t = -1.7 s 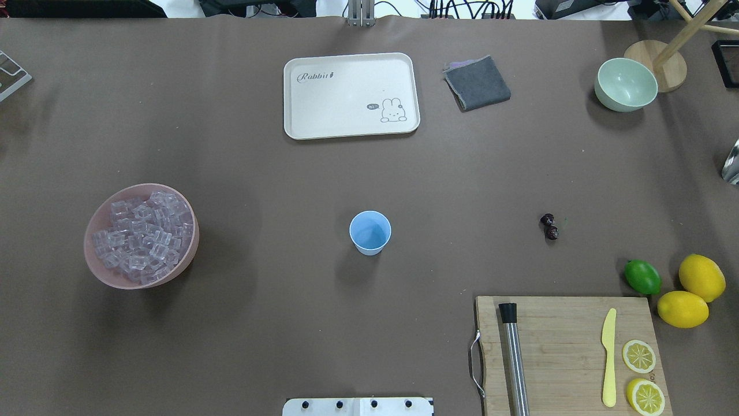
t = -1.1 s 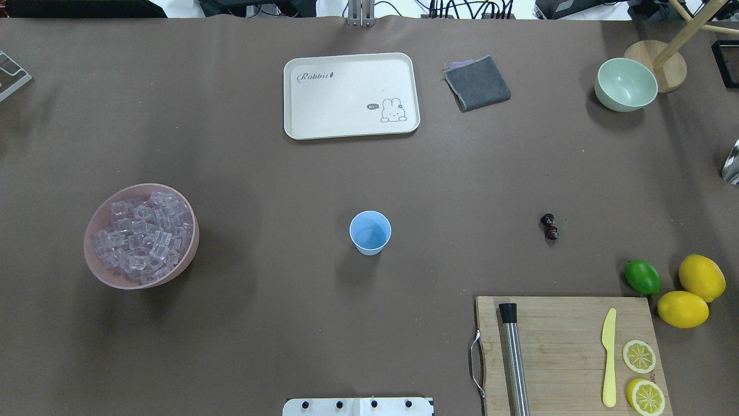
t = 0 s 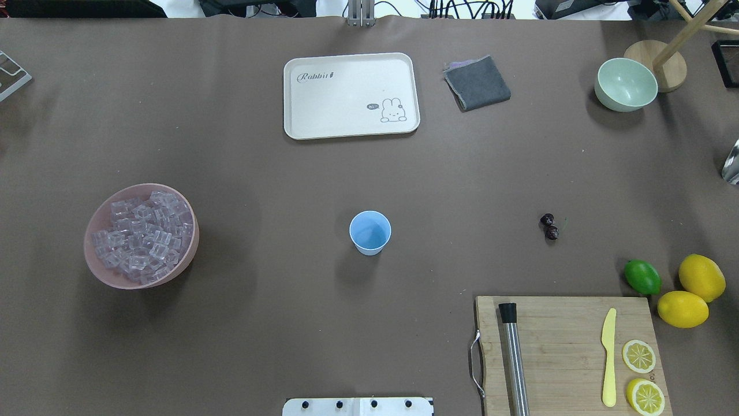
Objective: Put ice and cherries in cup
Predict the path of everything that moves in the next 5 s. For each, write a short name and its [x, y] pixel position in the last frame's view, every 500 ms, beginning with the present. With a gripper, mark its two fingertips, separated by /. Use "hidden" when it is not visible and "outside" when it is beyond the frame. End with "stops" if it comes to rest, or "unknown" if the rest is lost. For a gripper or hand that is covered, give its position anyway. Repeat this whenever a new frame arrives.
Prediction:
robot's left gripper: outside outside [27, 179]/[70, 180] [96, 211]/[134, 223] [112, 220]/[142, 248] [103, 214]/[128, 251] [105, 223]/[129, 261] stops

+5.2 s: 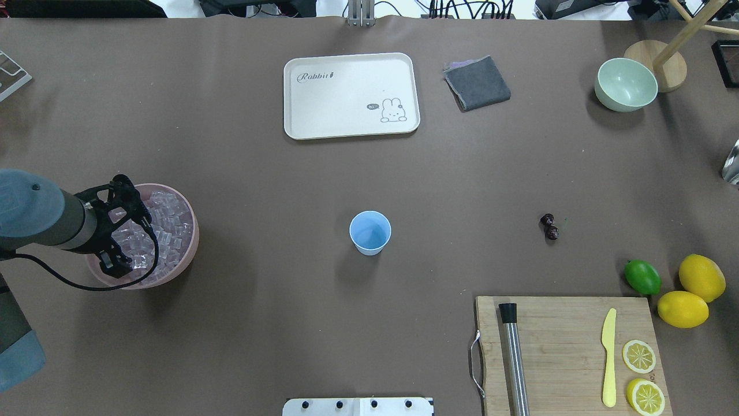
clear ice cube: hidden hidden hidden [108, 249] [126, 227] [174, 203] [239, 198] [299, 206] [350, 217] [369, 236] [369, 236]
robot's left gripper: [104, 222]/[125, 261] [105, 219]/[126, 257] [110, 225]/[124, 250] [112, 228]/[121, 243] [119, 213]/[130, 228] [171, 201]/[187, 209] [235, 192]/[252, 187] [298, 199]/[312, 187] [355, 230]/[367, 216] [370, 244]/[381, 230] [366, 241]/[378, 228]

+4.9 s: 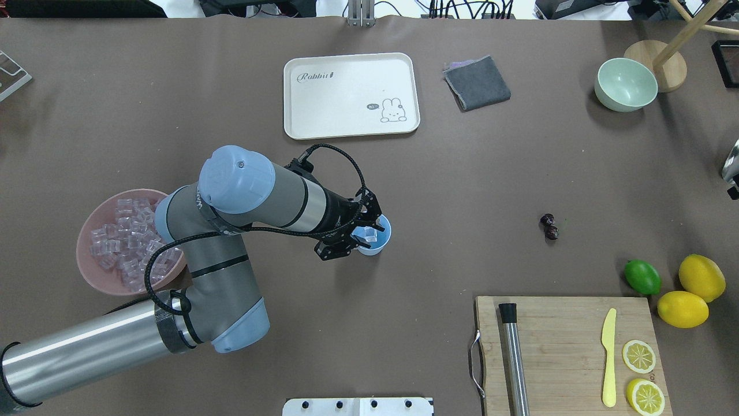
robot's left gripper: [368, 242]/[379, 228] [360, 243]/[380, 224] [325, 228]/[360, 202] [230, 201]/[275, 199] [143, 206]/[185, 221] [130, 210]/[167, 226] [136, 214]/[172, 229] [140, 219]/[175, 234] [146, 223]/[177, 236] [157, 226]/[174, 234] [160, 227]/[172, 232]
robot's right gripper: [733, 195]/outside [733, 195]/outside [733, 195]/outside [731, 196]/outside [729, 200]/outside [728, 204]/outside [726, 205]/outside stops

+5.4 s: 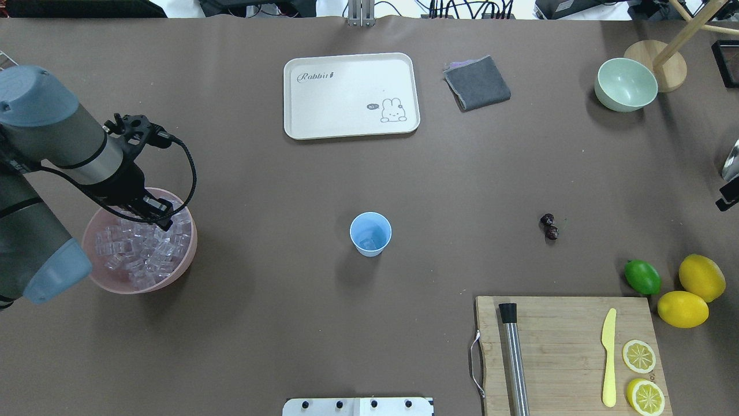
clear ice cube: [166, 224] [167, 203] [227, 209] [296, 219] [350, 229] [362, 237] stops
robot's left gripper: [155, 221]/[168, 226] [151, 205]/[164, 207] [212, 181]/[227, 178] [306, 219]/[321, 214] [352, 238]/[366, 233] [361, 246]/[375, 240] [346, 248]/[384, 233] [294, 215]/[336, 198] [199, 174]/[247, 171] [122, 178]/[171, 188] [106, 206]/[153, 216]

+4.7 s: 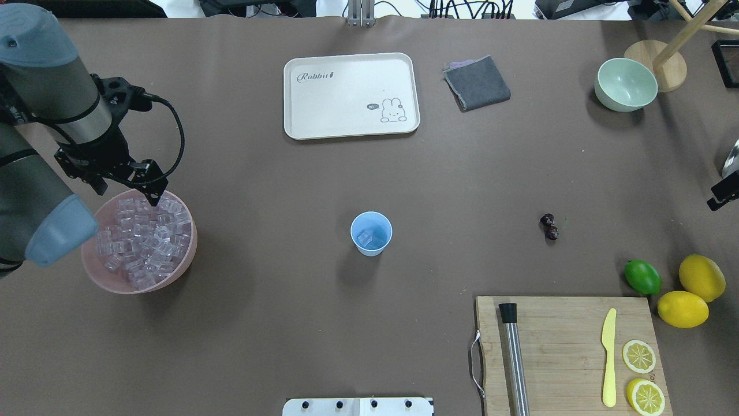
robot's left gripper: [107, 192]/[156, 202] [110, 220]/[157, 229] [104, 247]/[153, 248] [123, 260]/[170, 254] [126, 267]/[174, 257] [133, 270]/[178, 260] [145, 274]/[178, 266] [152, 279]/[179, 272] [166, 276]/[168, 275] [166, 263]/[166, 263] [168, 250]/[184, 246]

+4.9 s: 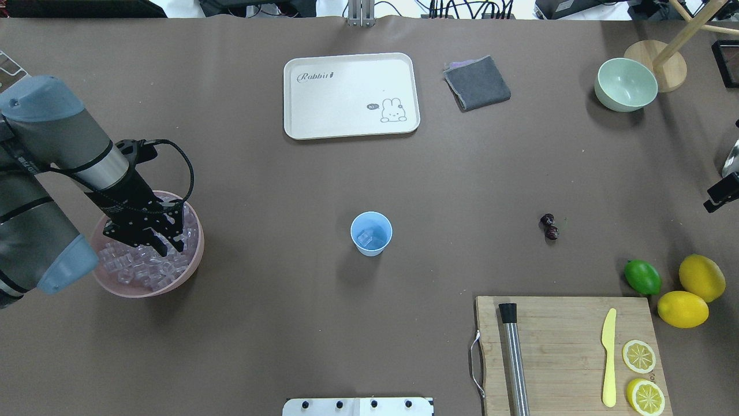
clear ice cube: hidden [165, 232] [165, 232] [166, 232] [170, 236] [163, 230] [178, 205] [225, 175] [285, 177] [337, 193] [377, 207]
robot's left gripper: [171, 252]/[177, 250] [154, 247]/[193, 237] [151, 239]/[189, 234] [154, 236]/[188, 233] [167, 238]/[178, 237] [165, 238]/[176, 237] [168, 201]/[180, 200] [220, 170]/[232, 167] [290, 176]/[300, 171] [344, 192]/[355, 186] [372, 211]/[382, 205]

